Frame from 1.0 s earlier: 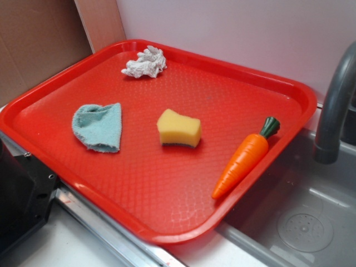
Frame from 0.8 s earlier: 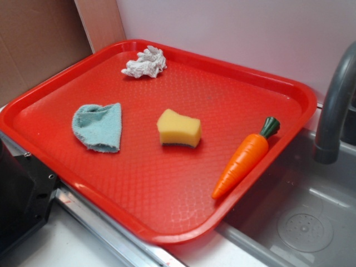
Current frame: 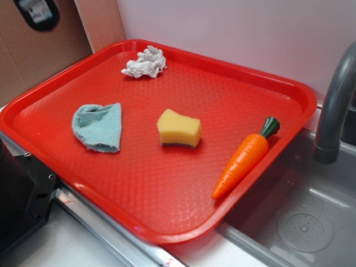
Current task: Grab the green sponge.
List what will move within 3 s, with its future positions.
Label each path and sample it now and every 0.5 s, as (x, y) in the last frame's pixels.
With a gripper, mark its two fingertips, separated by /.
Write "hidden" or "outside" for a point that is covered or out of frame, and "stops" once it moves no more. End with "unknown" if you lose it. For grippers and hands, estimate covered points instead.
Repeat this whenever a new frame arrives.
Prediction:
yellow sponge with green scouring pad: (179, 129) (179, 129) (179, 129) (179, 129) (178, 132) (165, 106) (132, 50)
robot's right gripper: (58, 3)/(67, 21) (124, 28)/(127, 58) (174, 71)/(177, 108) (192, 109)/(190, 143) (189, 127)/(185, 157) (176, 124)/(176, 141) (139, 52)/(155, 62)

